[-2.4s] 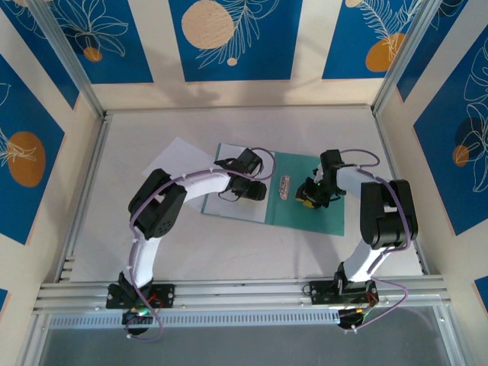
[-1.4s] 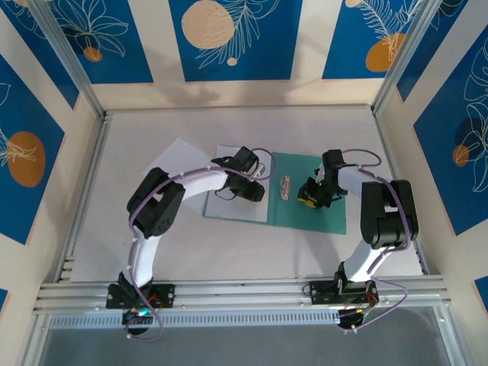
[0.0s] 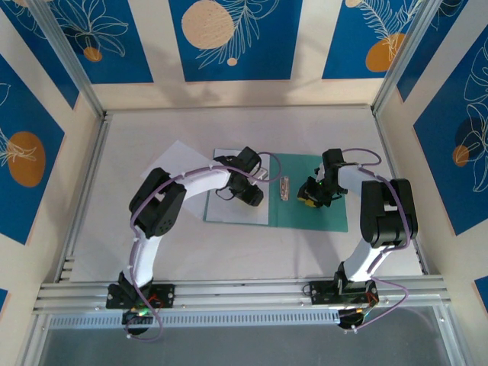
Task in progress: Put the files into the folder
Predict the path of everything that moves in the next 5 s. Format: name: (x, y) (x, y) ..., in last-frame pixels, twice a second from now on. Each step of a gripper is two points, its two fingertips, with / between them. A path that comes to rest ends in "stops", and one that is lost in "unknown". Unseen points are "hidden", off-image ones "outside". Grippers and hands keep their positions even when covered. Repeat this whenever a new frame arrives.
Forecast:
robot's left gripper: (249, 197)/(258, 202) (251, 198)/(259, 204) (251, 195)/(261, 202) (251, 169)/(263, 174) (256, 177)/(267, 179) (268, 191)/(277, 193) (279, 195)/(287, 197) (276, 196)/(281, 197) (274, 196)/(279, 197) (272, 197)/(277, 198) (272, 198)/(276, 199)
robot's right gripper: (300, 198)/(306, 202) (300, 198)/(306, 202) (300, 197)/(306, 201) (298, 181)/(305, 186) (284, 186)/(290, 189) (303, 188)/(310, 192) (306, 199)/(311, 203) (302, 199)/(307, 202) (300, 199)/(305, 203) stops

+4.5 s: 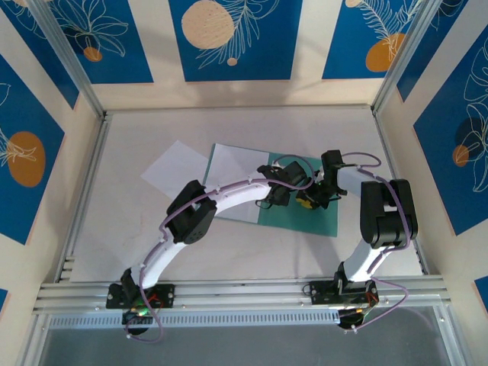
robot's right gripper: (298, 200)/(302, 203) (297, 200)/(302, 203) (297, 200)/(301, 203) (297, 200)/(301, 203) (297, 200)/(301, 203) (296, 198)/(301, 201) (300, 195)/(305, 199) (313, 203)/(318, 207) stops

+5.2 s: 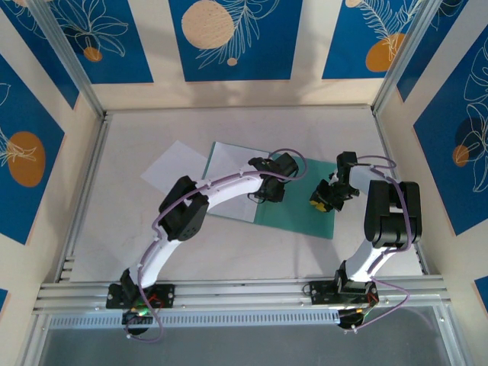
robot's left gripper: (268, 196)/(273, 197) (269, 196)/(274, 197) (269, 197)/(273, 199) (270, 198)/(272, 199) (270, 199)/(272, 200) (274, 203)/(275, 203) (269, 198)/(276, 200) (265, 185)/(270, 186) (262, 192)/(268, 194) stops
robot's right gripper: (312, 203)/(316, 207) (311, 203)/(316, 206) (311, 203)/(316, 206) (311, 203)/(315, 206) (310, 202)/(315, 206) (310, 202)/(315, 205) (309, 201)/(314, 205) (305, 198)/(309, 201) stops

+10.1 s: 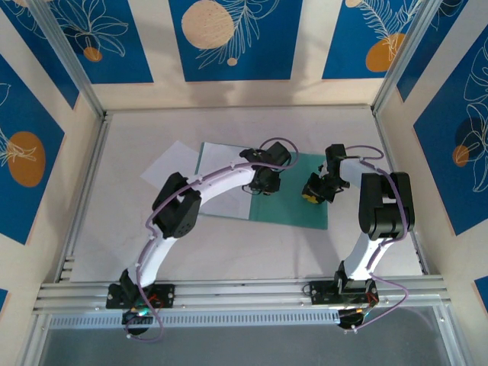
white paper sheet: (189, 179) (189, 179) (189, 179) (186, 180) (163, 186) (151, 188) (149, 188) (150, 187) (152, 185) (151, 186) (150, 188)
robot's left gripper: (265, 186)/(269, 187) (248, 167)/(258, 168) (179, 166)/(199, 161) (184, 184)/(199, 175) (161, 191)/(180, 183) (140, 189)/(164, 185) (123, 204)/(145, 189) (132, 206)/(149, 188) (135, 202)/(151, 184) (126, 209)/(145, 192) (127, 209)/(145, 191)
robot's right gripper: (304, 196)/(308, 199) (303, 196)/(307, 199) (303, 183)/(307, 185) (257, 161)/(262, 163) (230, 163)/(235, 165) (203, 169)/(207, 171) (173, 179)/(178, 179) (175, 187)/(180, 187) (176, 192)/(181, 192) (175, 193)/(180, 193) (174, 197)/(178, 197)

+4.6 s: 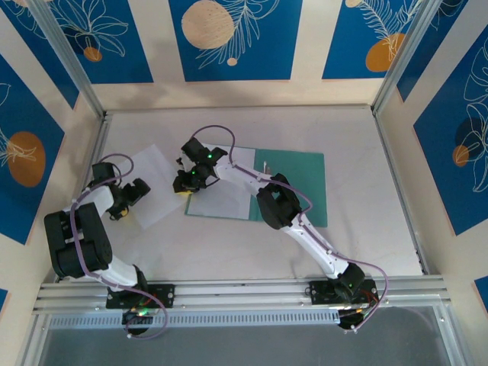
white paper sheet: (151, 186) (149, 189) (151, 186) (152, 184) (153, 181) (154, 179) (155, 179) (155, 178) (153, 178) (152, 178) (147, 174)
robot's left gripper: (126, 209)/(145, 192) (127, 209)/(145, 191) (128, 208)/(145, 190) (140, 201)/(154, 183) (140, 198)/(153, 179) (138, 194)/(150, 174) (136, 193)/(148, 172) (135, 189)/(145, 168) (132, 188)/(139, 165) (136, 195)/(144, 178) (134, 191)/(138, 186)
robot's right gripper: (175, 193)/(180, 193) (173, 199)/(178, 199) (171, 202)/(175, 202) (170, 202)/(174, 203) (172, 202)/(176, 203) stops

